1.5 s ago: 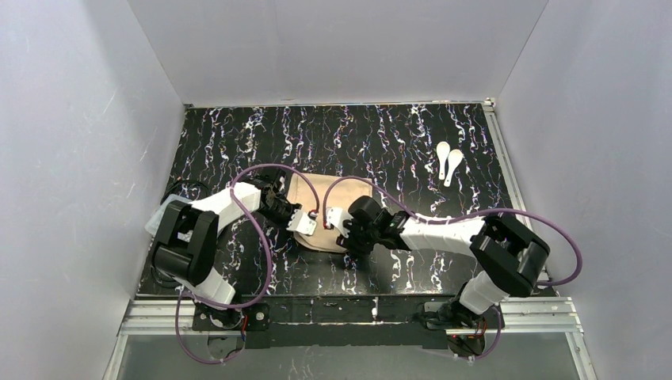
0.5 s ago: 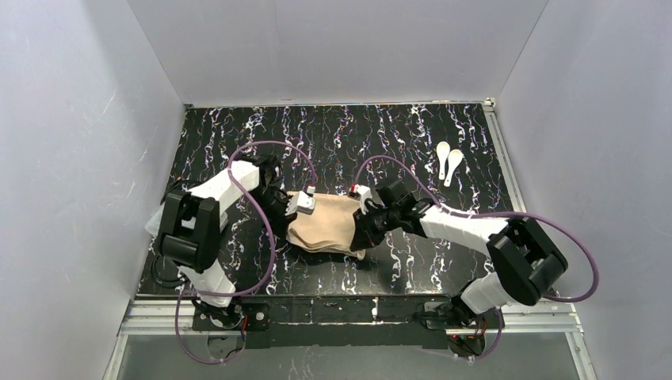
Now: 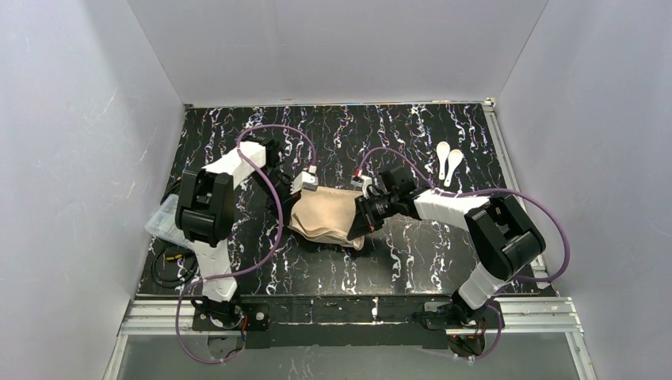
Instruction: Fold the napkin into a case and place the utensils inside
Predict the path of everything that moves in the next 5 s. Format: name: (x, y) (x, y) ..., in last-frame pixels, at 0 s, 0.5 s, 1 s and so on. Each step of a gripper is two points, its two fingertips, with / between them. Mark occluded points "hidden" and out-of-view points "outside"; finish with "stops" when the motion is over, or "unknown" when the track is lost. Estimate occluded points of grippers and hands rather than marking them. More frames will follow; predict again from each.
robot's left gripper: (289, 223)/(289, 224) (287, 220)/(286, 220) (287, 203)/(290, 214) (285, 175)/(289, 190) (285, 197)/(287, 209) (289, 194)/(289, 194) (289, 195)/(290, 195) (286, 190)/(290, 196) (296, 179)/(300, 187) (322, 199)/(323, 208) (322, 199)/(323, 206)
robot's right gripper: (347, 237)/(348, 237) (350, 228)/(351, 228) (353, 224)/(353, 224) (354, 225)/(354, 225) (354, 225)/(354, 225) (353, 225)/(354, 225) (353, 222)/(353, 222) (355, 224)/(355, 224) (354, 219)/(355, 219) (351, 216)/(356, 217) (355, 197)/(361, 197)

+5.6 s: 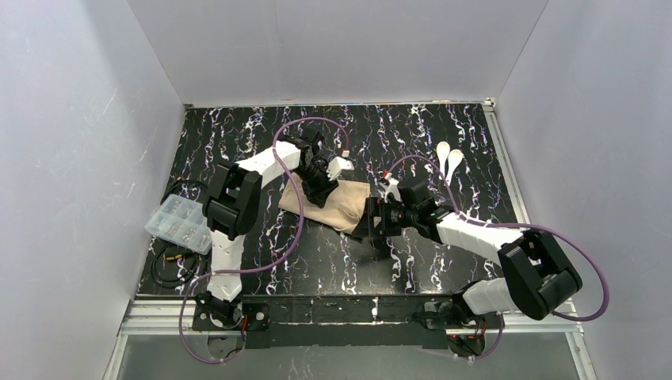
robot's left gripper: (322, 199)/(323, 206) (323, 193)/(324, 199) (329, 193)/(330, 198) (339, 202)/(339, 208) (342, 208)/(343, 213) (346, 209)/(346, 214) (348, 211)/(348, 217) stops
robot's right gripper: (353, 233)/(371, 233) (358, 224)/(380, 223) (362, 224)/(379, 224) (352, 228)/(364, 227) (355, 229)/(369, 228) (358, 228)/(368, 228) (361, 226)/(366, 226) (361, 224)/(363, 224) (363, 218)/(363, 218) stops

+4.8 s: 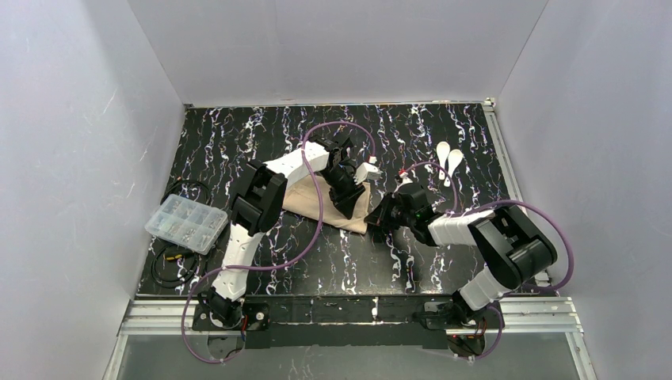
robot's left gripper: (351, 213)/(351, 218) (351, 214)/(351, 218) (355, 202)/(355, 205) (356, 195)/(358, 199) (357, 198)/(358, 201) (357, 198)/(357, 201) (357, 199)/(357, 201) (355, 197)/(357, 204) (352, 193)/(353, 201) (355, 224)/(356, 226) (348, 220)/(349, 221)

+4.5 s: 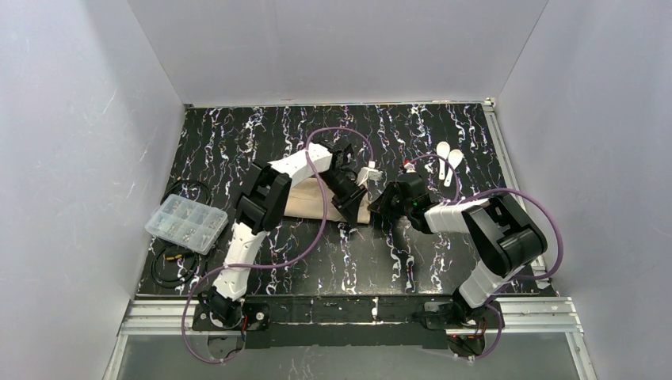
robot's left gripper: (355, 224)/(356, 226) (348, 220)/(349, 222) (349, 221)/(350, 222) (349, 221)/(350, 222) (342, 224)/(342, 225) (341, 223)/(341, 224) (341, 222)/(342, 223) (346, 209)/(347, 210) (343, 217)/(344, 218) (326, 221)/(327, 222) (299, 212)/(301, 213)
robot's right gripper: (371, 207)/(371, 207) (371, 207)/(372, 208) (367, 196)/(371, 198) (355, 213)/(355, 213) (354, 210)/(357, 212) (353, 213)/(354, 214) stops

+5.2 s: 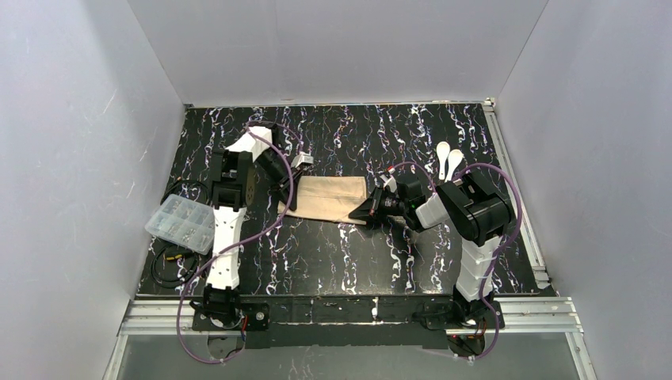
beige cloth napkin: (323, 198) (323, 198) (327, 199) (330, 199) (332, 205) (333, 213) (334, 216) (335, 216) (340, 218) (347, 231) (345, 236)
robot's left gripper: (293, 210)/(294, 210) (274, 197)/(275, 198) (284, 201)/(286, 202) (284, 231)/(286, 232) (287, 203)/(289, 205) (314, 181)/(316, 182) (322, 179)/(324, 182) (307, 201)/(310, 203) (308, 229)/(310, 231) (311, 212)/(313, 215) (303, 218)/(303, 222)
robot's right gripper: (351, 215)/(351, 215) (351, 215)/(351, 215) (350, 193)/(355, 198) (343, 163)/(353, 165) (362, 193)/(367, 194) (353, 240)/(358, 240) (352, 214)/(358, 213) (342, 177)/(345, 177) (361, 187)/(361, 187) (381, 219)/(382, 219) (368, 191)/(370, 192)

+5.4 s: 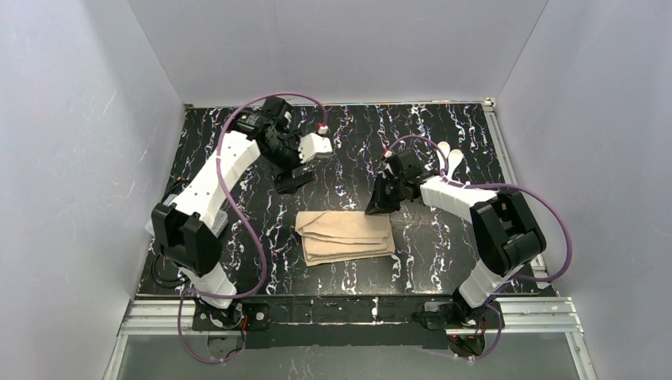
robot's left gripper: (291, 162)/(293, 192) (299, 212)/(291, 243) (314, 248)/(301, 267) (318, 250)/(309, 259) (315, 251)/(314, 253) (325, 233)/(324, 234) (318, 238)/(318, 240) stops
robot's right gripper: (366, 212)/(367, 212) (335, 214)/(335, 214) (323, 223)/(323, 223) (325, 230)/(325, 230) (325, 230)/(325, 230) (325, 230)/(325, 230) (324, 230)/(327, 230) (333, 233)/(339, 228) (326, 244)/(332, 229) (320, 245)/(326, 227) (323, 254)/(332, 229)

